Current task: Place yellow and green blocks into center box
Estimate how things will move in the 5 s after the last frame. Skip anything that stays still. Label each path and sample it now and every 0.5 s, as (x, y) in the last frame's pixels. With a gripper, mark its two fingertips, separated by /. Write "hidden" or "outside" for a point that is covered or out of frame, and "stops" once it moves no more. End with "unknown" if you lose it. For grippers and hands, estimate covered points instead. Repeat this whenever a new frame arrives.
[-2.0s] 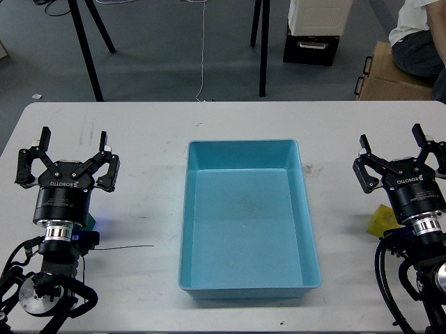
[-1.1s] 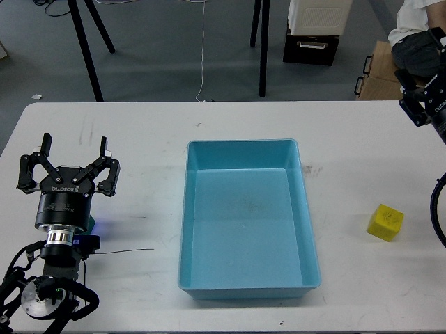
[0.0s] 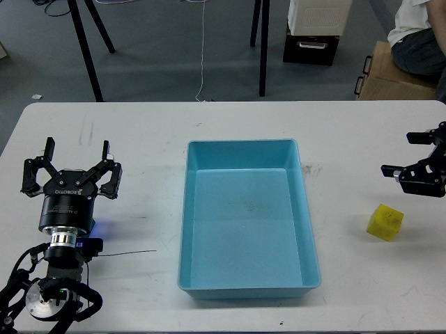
yellow block: (385, 223) (385, 223) (385, 223) (367, 183) (337, 115) (259, 150) (239, 216) (248, 228) stops
left gripper: (50, 138)/(106, 141) (51, 138)/(107, 141) (51, 141)/(107, 144) (51, 141)/(106, 144) (50, 141)/(105, 143) (49, 139)/(104, 142) (47, 136)/(103, 138) (46, 131)/(101, 134) (6, 85)/(45, 89) (18, 40)/(30, 67) (48, 102)/(80, 118)
right gripper: (383, 170)/(408, 137) (395, 214)/(417, 182) (377, 229)/(397, 199) (355, 192)/(375, 163) (326, 128)/(345, 100) (253, 164)/(262, 135) (235, 230)/(239, 200) (239, 231)/(242, 195) (195, 117)/(216, 100) (264, 28)/(287, 13) (359, 68)/(383, 36)

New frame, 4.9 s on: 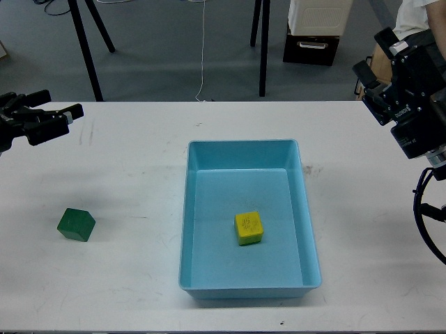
green block: (76, 225) (76, 225) (76, 225) (76, 225) (76, 225) (76, 225) (76, 222) (75, 204) (104, 132) (236, 145) (259, 186)
left gripper: (48, 95)/(81, 110) (48, 159)/(75, 184) (47, 203)/(71, 233) (65, 200)/(89, 229) (74, 199)/(98, 227) (65, 202)/(89, 229) (72, 210)/(92, 231) (71, 194)/(90, 211) (99, 123)/(119, 141) (233, 129)/(249, 159) (257, 170)/(270, 200)
right gripper: (358, 65)/(381, 33) (372, 89)/(394, 60) (381, 105)/(403, 78) (383, 108)/(404, 81) (385, 109)/(407, 81) (385, 110)/(406, 83) (387, 110)/(409, 83) (414, 99)/(439, 73) (440, 118)/(445, 94) outside outside

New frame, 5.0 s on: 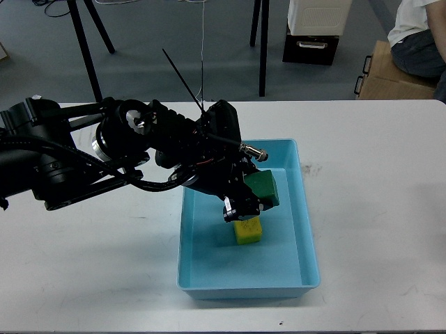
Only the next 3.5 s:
green block: (261, 190) (252, 204) (247, 213) (247, 216) stops
left gripper: (259, 173)/(272, 203) (250, 189)/(263, 218) (244, 197)/(258, 226) (236, 151)/(254, 172) (228, 102)/(250, 113) (150, 55)/(172, 55) (78, 74)/(129, 102) (63, 129)/(117, 138)
right gripper: outside outside outside outside (415, 87)/(445, 57) (364, 90)/(417, 63) (363, 111)/(422, 98) (374, 135)/(428, 129)

